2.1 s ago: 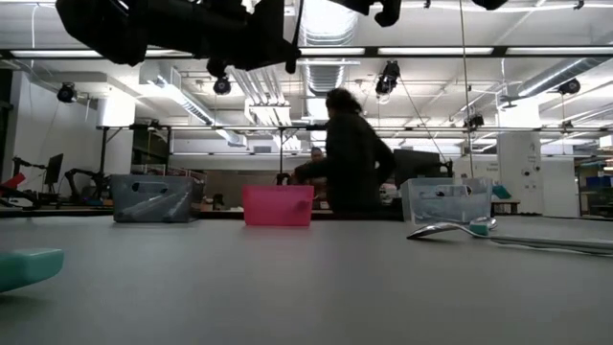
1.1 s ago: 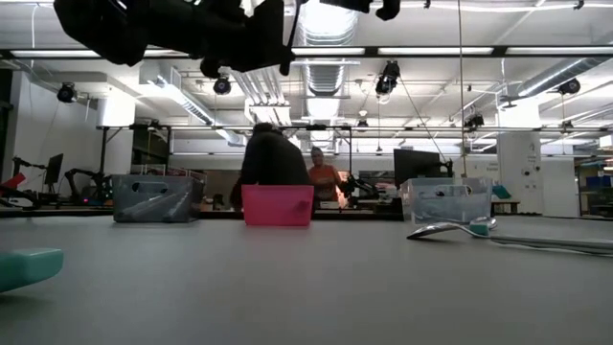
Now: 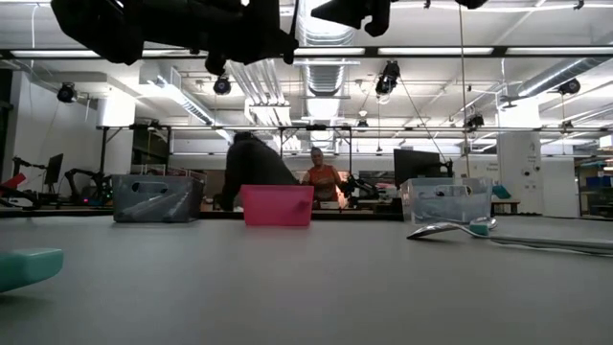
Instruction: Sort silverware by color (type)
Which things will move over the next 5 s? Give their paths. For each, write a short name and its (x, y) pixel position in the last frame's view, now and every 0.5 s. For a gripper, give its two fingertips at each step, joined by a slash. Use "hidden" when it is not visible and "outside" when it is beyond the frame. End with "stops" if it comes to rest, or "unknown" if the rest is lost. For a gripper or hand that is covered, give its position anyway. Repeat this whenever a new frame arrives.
black plastic spoon: (296, 12) (296, 12) (296, 12) (295, 12) (318, 18) (366, 58) (407, 114) (437, 144) (461, 172) (458, 188) (456, 196)
robot's left gripper: (295, 44)/(295, 44) (296, 43)/(296, 43) (295, 43)/(295, 43) (295, 43)/(295, 43) (293, 47)/(297, 45) (285, 36)/(293, 33) (251, 13)/(257, 12) (231, 19)/(238, 20) stops
robot's right gripper: outside/(311, 14) outside outside outside (306, 3)/(306, 4) (351, 57)/(351, 57) (392, 119)/(392, 120) (437, 149)/(437, 150) (452, 185)/(452, 185) (437, 196)/(438, 196) (433, 206)/(433, 206)

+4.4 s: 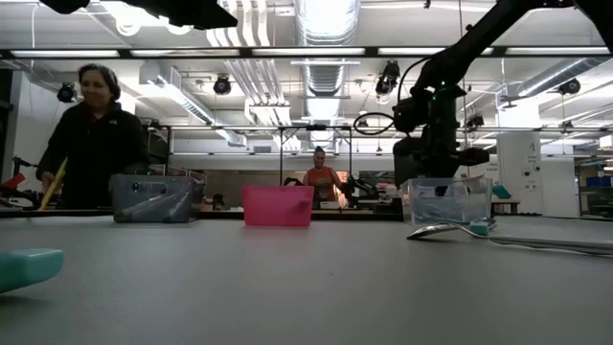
black plastic spoon: (458, 187) (456, 195) (455, 203) (453, 209) stops
silver metal spoon: (513, 240) (513, 240) (513, 240) (513, 240) (513, 240) (513, 240) (513, 240) (513, 240) (513, 240) (513, 240) (476, 201)
robot's left gripper: (229, 21)/(235, 22) (229, 22)/(235, 23) (229, 22)/(235, 24) (229, 22)/(235, 24) (229, 28)/(235, 29) (231, 77)/(234, 75) (209, 113)/(211, 109) (218, 76)/(220, 70) (221, 78)/(224, 72) (225, 78)/(227, 73) (237, 62)/(240, 56)
robot's right gripper: (440, 193)/(441, 193) (434, 205)/(434, 205) (428, 207)/(429, 208) (424, 207)/(434, 208) (411, 165)/(420, 166) (393, 132)/(399, 133) (389, 120)/(395, 125) (442, 155)/(452, 162) (511, 233)/(515, 227) (509, 260)/(511, 254) (479, 229)/(479, 229)

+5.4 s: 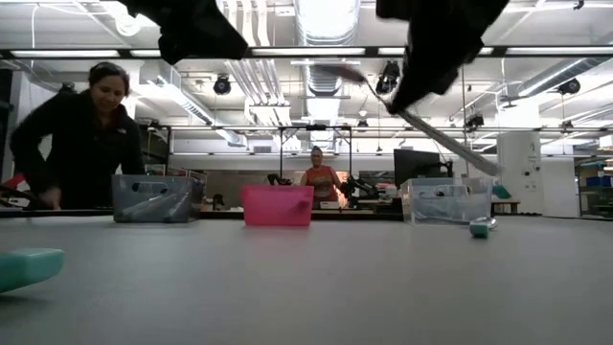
silver metal spoon: (409, 117) (355, 34) (347, 22) (357, 19) (356, 16) (357, 17) (357, 13) (356, 11) (354, 13) (342, 21) (298, 47)
robot's left gripper: (241, 55)/(244, 49) (247, 42)/(250, 34) (264, 32)/(268, 22) (296, 10)/outside (347, 13)/(352, 4) (346, 17)/(350, 9) (351, 8)/outside (355, 8)/outside (355, 11)/(356, 9) (354, 9)/(355, 8) (297, 51)/(298, 50)
robot's right gripper: (396, 119)/(396, 120) outside/(342, 0) outside outside outside outside outside outside outside outside (349, 28)/(347, 39)

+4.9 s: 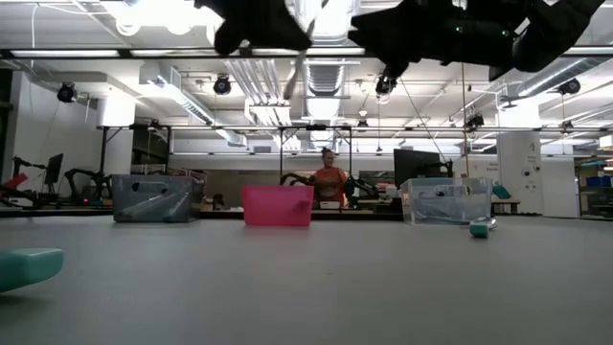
silver metal spoon: (306, 42) (243, 77) (196, 105) (190, 125) (184, 144) (179, 162) (177, 172) stops
robot's left gripper: (308, 44)/(308, 44) (243, 82)/(244, 82) (197, 108)/(198, 108) (171, 138)/(171, 138) (175, 159)/(175, 159) (175, 162)/(176, 162) (170, 176)/(171, 176) stops
robot's right gripper: (349, 22)/(346, 34) (347, 46)/(347, 55) (348, 52)/(347, 60) (348, 54)/(348, 62) stops

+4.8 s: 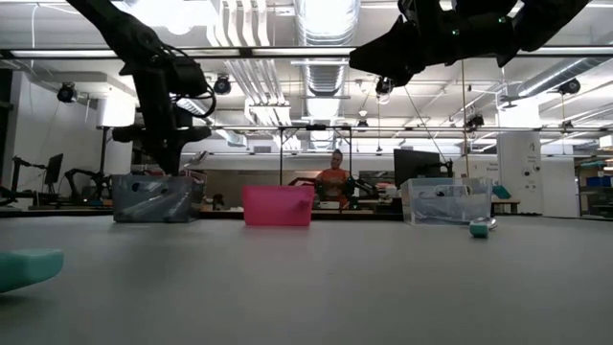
silver metal spoon: (179, 171) (177, 179) (174, 186) (171, 190) (170, 191) (168, 195) (166, 199) stops
robot's left gripper: (172, 174)/(173, 174) (173, 181)/(174, 181) (169, 190)/(170, 190) (163, 192)/(165, 192) (162, 193)/(164, 193) (162, 193)/(164, 193) (158, 192)/(167, 192) (193, 148)/(200, 146) (209, 120)/(214, 119) (221, 101)/(225, 100) (221, 91)/(223, 90)
robot's right gripper: (348, 57)/(348, 63) (348, 57)/(348, 64) (348, 57)/(348, 64) (348, 57)/(348, 64) (348, 57)/(348, 64) (348, 57)/(348, 64) (349, 58)/(348, 64) (346, 52)/(346, 61) (352, 58)/(355, 75) (361, 97)/(369, 111) (409, 142)/(421, 148)

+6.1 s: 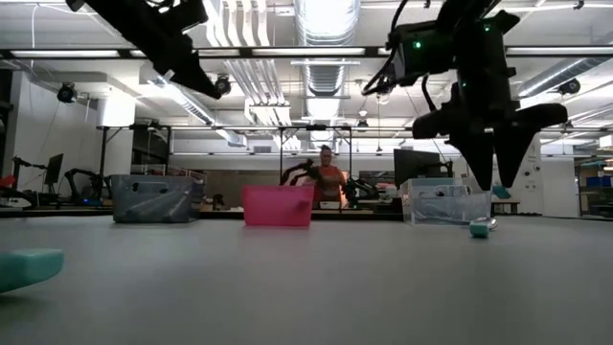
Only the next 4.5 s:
teal-handled spoon: (483, 227) (483, 227) (485, 228) (492, 229) (479, 208) (445, 176) (350, 116) (331, 104) (315, 94) (306, 87)
robot's left gripper: (219, 94)/(220, 95) (209, 102)/(209, 104) (210, 102)/(210, 104) (210, 101)/(210, 103) (211, 101)/(211, 103) (212, 99)/(213, 102) (213, 99)/(213, 102) (213, 99)/(213, 102) (213, 99)/(212, 102) (216, 94)/(216, 97)
robot's right gripper: (490, 190)/(508, 188) (479, 213)/(497, 210) (478, 234)/(496, 229) (486, 240)/(496, 238) (502, 238)/(506, 237) (430, 188)/(434, 189) (341, 115)/(344, 117) (327, 109)/(329, 110) (312, 99)/(315, 100) (291, 99)/(293, 101)

